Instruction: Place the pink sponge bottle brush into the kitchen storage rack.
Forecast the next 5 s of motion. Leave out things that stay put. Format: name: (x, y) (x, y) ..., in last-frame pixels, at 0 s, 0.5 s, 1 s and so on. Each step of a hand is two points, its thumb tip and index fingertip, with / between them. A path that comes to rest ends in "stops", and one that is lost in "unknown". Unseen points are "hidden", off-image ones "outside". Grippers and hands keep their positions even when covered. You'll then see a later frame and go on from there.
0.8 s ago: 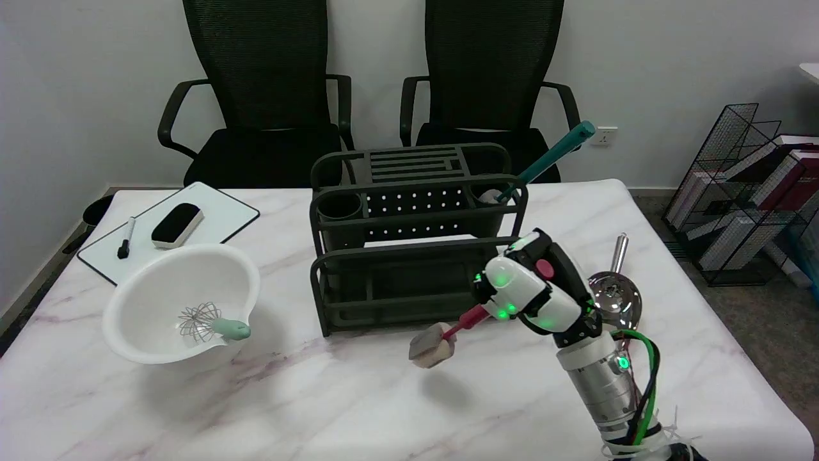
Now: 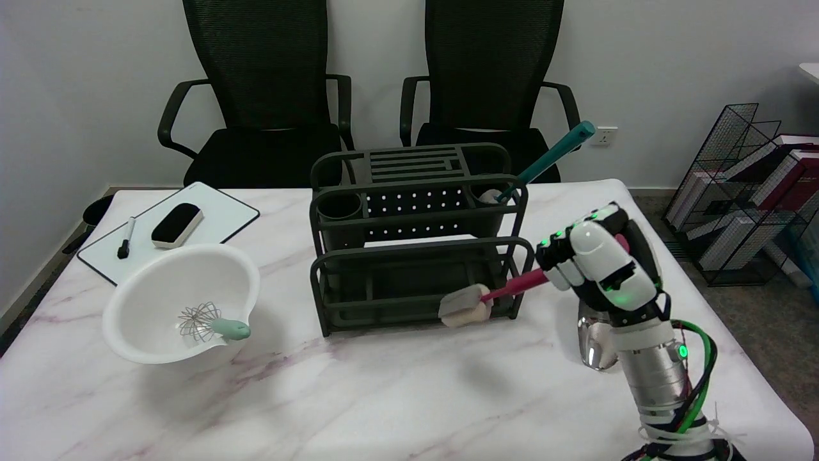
pink sponge bottle brush: (530, 279) (507, 223) (485, 167) (453, 124) (407, 99) (368, 100) (342, 109) (337, 118) (340, 130) (344, 141) (347, 156)
white and black robot hand: (575, 230)/(564, 248) (557, 142)/(546, 169) (540, 53)/(528, 90) (503, 0)/(495, 33) (434, 0)/(440, 9) (372, 0)/(396, 3) (322, 0)/(361, 14) (300, 6)/(347, 31) (294, 16)/(348, 48) (287, 26)/(348, 66) (293, 45)/(352, 85)

